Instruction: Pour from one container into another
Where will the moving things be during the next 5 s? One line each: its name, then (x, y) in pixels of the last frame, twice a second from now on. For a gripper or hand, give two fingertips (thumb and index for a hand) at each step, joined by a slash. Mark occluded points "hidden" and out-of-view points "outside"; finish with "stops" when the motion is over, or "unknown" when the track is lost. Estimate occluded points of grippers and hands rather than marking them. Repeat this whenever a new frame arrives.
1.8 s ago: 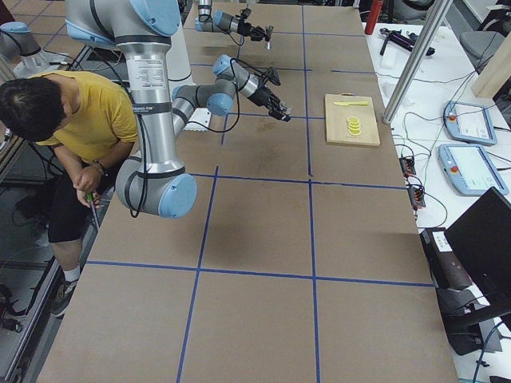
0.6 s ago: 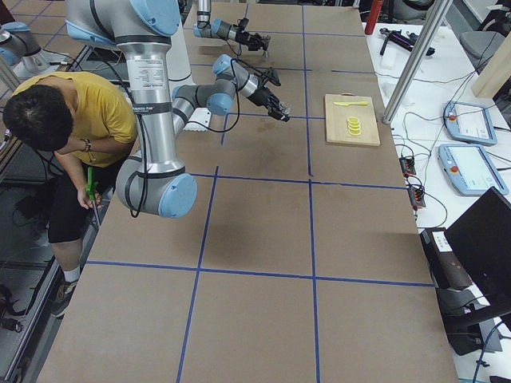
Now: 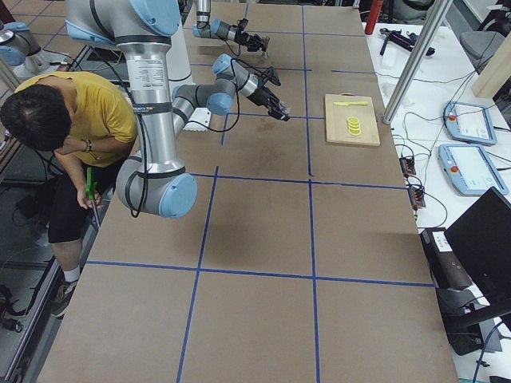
hand (person's right) on the left: (98, 199)/(91, 207) (98, 199)/(91, 207) (98, 199)/(91, 207) (98, 199)/(91, 207) (98, 199)/(90, 207) (98, 199)/(90, 207) (98, 199)/(89, 207) (98, 199)/(89, 207) (98, 199)/(89, 207) (94, 197)/(86, 205) (84, 191)/(78, 199)
hand (person's left) on the right: (61, 142)/(54, 150) (61, 139)/(54, 148) (61, 137)/(54, 146) (61, 136)/(53, 146) (60, 137)/(52, 145) (59, 138)/(52, 145) (61, 142)/(54, 148) (64, 150)/(58, 155) (68, 157)/(62, 163) (74, 173)/(68, 179) (81, 197)/(77, 204)

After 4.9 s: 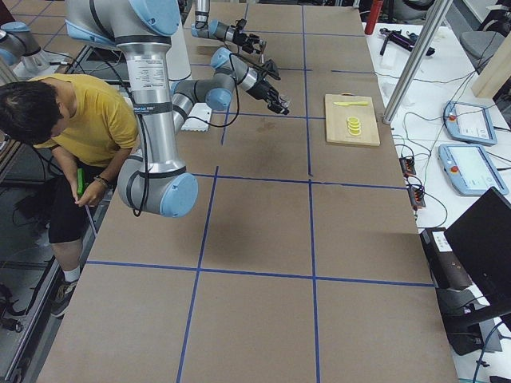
hand (person's right) on the left: (85, 192)/(79, 200) (82, 188)/(76, 196) (79, 184)/(73, 192) (80, 183)/(74, 191) (79, 182)/(73, 190) (78, 181)/(72, 189) (74, 185)/(68, 194) (78, 183)/(73, 194) (83, 180)/(78, 193) (88, 177)/(83, 192) (87, 178)/(81, 192)
hand (person's left) on the right: (81, 196)/(76, 203) (84, 198)/(80, 206) (86, 199)/(84, 209) (87, 198)/(84, 208) (87, 198)/(84, 209) (86, 199)/(85, 210) (86, 199)/(85, 209) (86, 198)/(85, 209) stops
robot's left gripper: (262, 52)/(257, 60) (261, 50)/(257, 58) (256, 48)/(251, 56) (249, 47)/(244, 54) (248, 41)/(245, 48) (247, 38)/(244, 46) (245, 44)/(242, 53) (250, 43)/(248, 52) (258, 38)/(257, 47) (270, 25)/(272, 34) outside/(291, 9)

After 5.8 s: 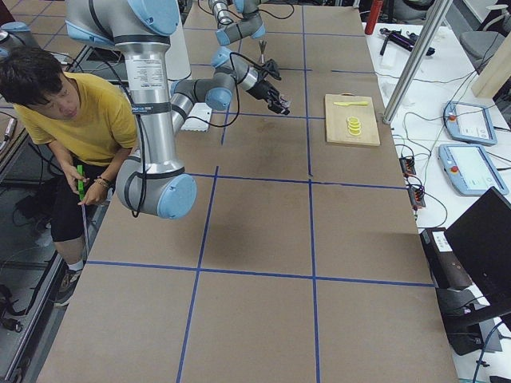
small clear glass cup: (286, 103) (286, 103) (287, 103) (287, 103) (288, 105) (289, 109) (289, 124) (283, 141) (277, 153) (271, 162) (270, 165)
hand (person's right) on the left: (85, 179)/(78, 193) (81, 177)/(74, 190) (79, 178)/(73, 191) (81, 183)/(75, 196) (81, 184)/(73, 197) (80, 186)/(72, 197) (77, 184)/(69, 195) (78, 182)/(71, 193) (78, 165)/(74, 175) (77, 144)/(75, 151) (65, 122)/(62, 123)
hand (person's left) on the right: (84, 196)/(78, 204) (79, 195)/(78, 207) (76, 196)/(77, 209) (78, 198)/(75, 209) (79, 199)/(74, 209) (79, 200)/(74, 209) (77, 198)/(71, 207) (78, 195)/(72, 203) (88, 186)/(83, 194) (98, 175)/(95, 183) (99, 174)/(96, 182)
robot's left gripper: outside outside outside outside/(348, 6) outside/(350, 8) outside/(334, 5) outside outside outside outside outside
robot's right gripper: (287, 107)/(288, 114) (287, 107)/(289, 114) (288, 107)/(289, 114) (288, 107)/(290, 114) (290, 109)/(291, 116) (291, 110)/(292, 117) (292, 126)/(292, 134) (287, 142)/(287, 150) (280, 154)/(279, 162) (277, 163)/(276, 172) (274, 169)/(273, 177)

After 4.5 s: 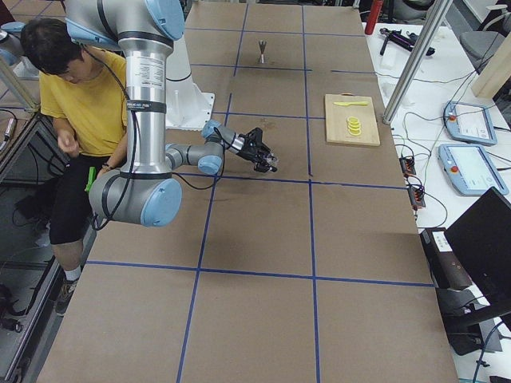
hand (person's right) on the left: (78, 146)/(76, 153) (66, 124)/(63, 126) (53, 101)/(50, 98) (41, 79)/(37, 71) (42, 78)/(37, 70) (44, 78)/(37, 70) (45, 78)/(38, 70) outside outside outside outside
robot's left gripper: outside outside outside outside outside outside outside outside outside/(280, 0) stops
robot's right gripper: (277, 163)/(276, 171) (274, 168)/(274, 177) (272, 169)/(272, 178) (270, 167)/(270, 180) (268, 159)/(269, 175) (262, 159)/(262, 176) (262, 167)/(264, 185) (278, 198)/(283, 219) (296, 218)/(305, 242) (287, 220)/(291, 248) (279, 224)/(280, 253)

